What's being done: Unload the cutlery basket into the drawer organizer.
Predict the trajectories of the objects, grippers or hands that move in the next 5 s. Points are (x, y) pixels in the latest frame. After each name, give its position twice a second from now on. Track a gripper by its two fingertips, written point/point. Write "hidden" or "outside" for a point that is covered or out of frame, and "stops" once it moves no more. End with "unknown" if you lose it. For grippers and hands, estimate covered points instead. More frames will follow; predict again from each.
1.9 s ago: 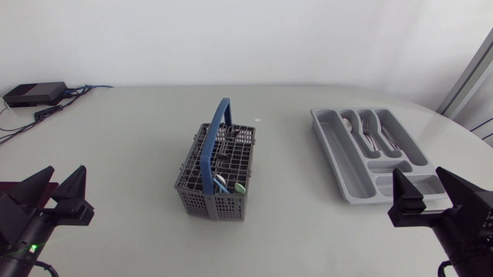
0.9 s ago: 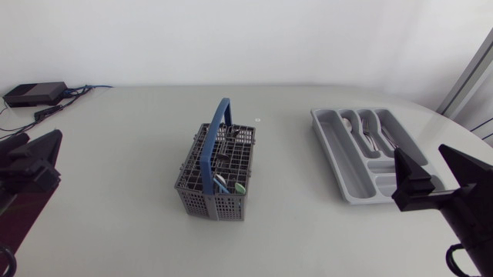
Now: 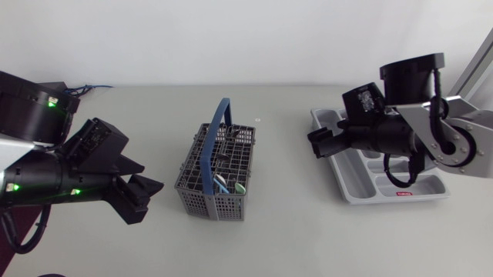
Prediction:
gray cutlery basket with blue handle: (218, 167) (218, 167) (218, 167) (216, 167) (218, 167) (222, 166) (226, 165) stops
light blue chopstick: (222, 192) (222, 192) (222, 192) (208, 191) (180, 188) (181, 177) (181, 165) stops
light blue chopstick: (224, 189) (224, 189) (224, 189) (212, 189) (180, 185) (180, 174) (180, 163) stops
pale green plastic spoon: (237, 192) (237, 192) (237, 192) (223, 194) (190, 194) (186, 185) (183, 175) stops
robot's left gripper: (144, 175)/(168, 199) (168, 195)/(174, 203) (188, 221)/(189, 226) (180, 201)/(182, 205) (174, 185)/(176, 189) (184, 163)/(186, 166) (174, 158)/(176, 161) (178, 176)/(179, 180) (154, 166)/(156, 169) (151, 152)/(159, 164) (150, 143)/(165, 156)
robot's right gripper: (307, 138)/(338, 127) (289, 129)/(295, 126) (259, 123)/(260, 123) (248, 129)/(248, 129) (260, 147)/(260, 147) (271, 173)/(271, 173) (276, 174)/(276, 174) (278, 158)/(278, 158) (290, 156)/(290, 155) (292, 177)/(315, 161) (289, 188)/(315, 168)

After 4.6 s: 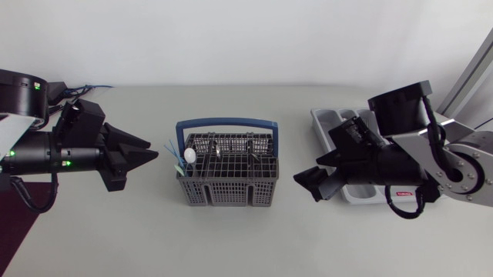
light blue chopstick: (183, 166) (183, 166) (183, 166) (183, 166) (183, 166) (184, 167) (181, 162) (158, 141) (139, 109) (223, 160) (267, 186)
robot's left gripper: (152, 151)/(162, 165) (150, 144)/(167, 156) (155, 145)/(168, 152) (161, 151)/(172, 157) (165, 150)/(174, 155) (168, 150)/(174, 153) (172, 150)/(175, 152) (144, 133)/(148, 135) (69, 71)/(73, 74) (196, 139)/(199, 143) (246, 160)/(248, 163)
robot's right gripper: (293, 180)/(317, 163) (289, 190)/(315, 169) (290, 196)/(315, 174) (291, 198)/(316, 176) (291, 199)/(317, 177) (291, 199)/(317, 177) (292, 198)/(318, 176) (294, 199)/(320, 176) (299, 196)/(326, 164) (301, 221)/(324, 172) (265, 206)/(282, 169)

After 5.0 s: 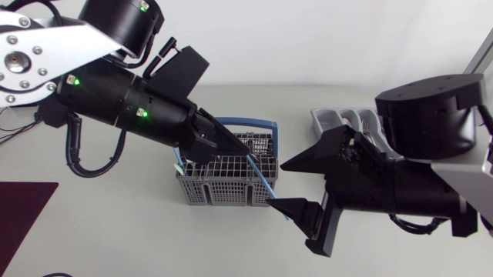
light blue chopstick: (267, 186) (271, 180) (273, 178) (300, 164) (327, 152) (342, 147) (343, 152) (340, 160) (339, 163) hidden hidden
robot's left gripper: (246, 160)/(248, 163) (251, 152)/(254, 155) (240, 136)/(250, 144) (171, 89)/(191, 97) (150, 131)/(170, 147) (150, 141)/(166, 161) (154, 147)/(167, 170) (163, 144)/(177, 159) (167, 144)/(179, 153) (173, 147)/(180, 152) (175, 148)/(178, 150)
robot's right gripper: (265, 206)/(282, 169) (268, 189)/(275, 174) (270, 183)/(270, 182) (295, 174)/(296, 173) (343, 146)/(343, 146) (345, 151)/(346, 151) (334, 150)/(354, 148) (316, 152)/(345, 144) (290, 166)/(318, 149) (271, 177)/(299, 153) (262, 185)/(289, 157)

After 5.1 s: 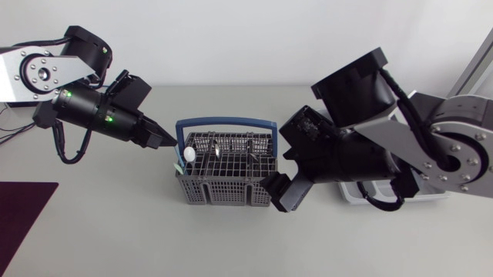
light blue chopstick: (183, 165) (173, 151) (158, 112) (191, 115) (238, 163) (250, 170) (253, 167) (293, 152) (343, 149) (344, 146) (341, 160)
robot's left gripper: (175, 148)/(178, 150) (160, 127)/(162, 129) (135, 82)/(138, 85) (168, 79)/(171, 81) (223, 129)/(226, 130) (234, 134)/(237, 135) (234, 126)/(242, 129) (168, 72)/(189, 84) (163, 137)/(170, 180) (166, 153)/(162, 199) (174, 160)/(162, 201)
robot's right gripper: (260, 187)/(286, 158) (246, 199)/(271, 164) (232, 187)/(258, 148) (240, 182)/(266, 140) (246, 186)/(268, 152) (247, 185)/(259, 166) (255, 181)/(256, 180) (292, 168)/(293, 167) (340, 159)/(341, 159) (343, 154)/(344, 154) (331, 152)/(350, 149)

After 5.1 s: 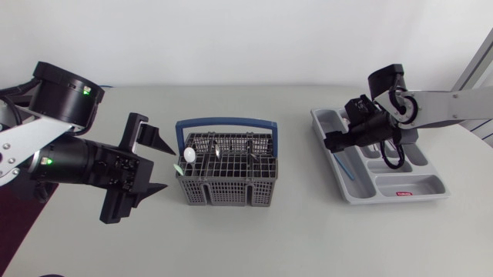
pale green plastic spoon: (185, 176) (185, 176) (185, 176) (185, 176) (185, 176) (186, 177) (183, 176) (181, 162) (180, 146) (191, 137) (242, 154)
robot's left gripper: (176, 159)/(163, 200) (179, 155)/(165, 191) (180, 157)/(169, 180) (181, 165)/(173, 180) (179, 168)/(173, 180) (179, 172)/(175, 180) (175, 170)/(173, 175) (167, 156)/(165, 161) (150, 135)/(147, 140) (173, 120)/(172, 128) (223, 146)/(226, 151)
robot's right gripper: (325, 148)/(348, 143) (270, 169)/(295, 146) (252, 185)/(275, 157) (243, 193)/(266, 162) (224, 213)/(246, 177) (221, 218)/(242, 180) (224, 221)/(245, 183) (224, 226)/(244, 187) (224, 225)/(244, 187) (230, 204)/(256, 163) (254, 192)/(280, 151)

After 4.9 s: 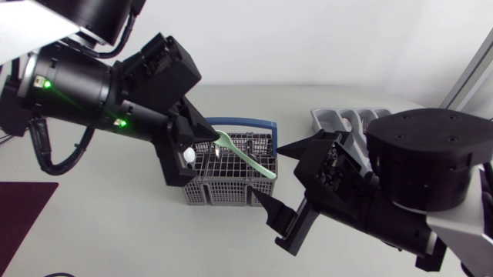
pale green plastic spoon: (240, 153) (252, 157) (256, 160) (254, 162) (253, 164) (303, 150) (350, 144) (357, 150) (345, 155) (340, 162) hidden
robot's left gripper: (215, 144)/(217, 149) (234, 156)/(238, 159) (234, 153)/(237, 156) (235, 156)/(238, 158) (227, 144)/(245, 154) (178, 104)/(203, 118) (158, 147)/(177, 163) (159, 153)/(174, 167) (166, 154)/(180, 166) (170, 152)/(184, 165) (172, 158)/(186, 171)
robot's right gripper: (250, 193)/(277, 152) (258, 173)/(278, 143) (252, 173)/(262, 155) (255, 165)/(258, 158) (253, 166)/(255, 164) (293, 157)/(294, 154) (355, 151)/(357, 150) (352, 150)/(354, 149) (337, 155)/(352, 151) (317, 138)/(343, 127) (267, 171)/(292, 146)

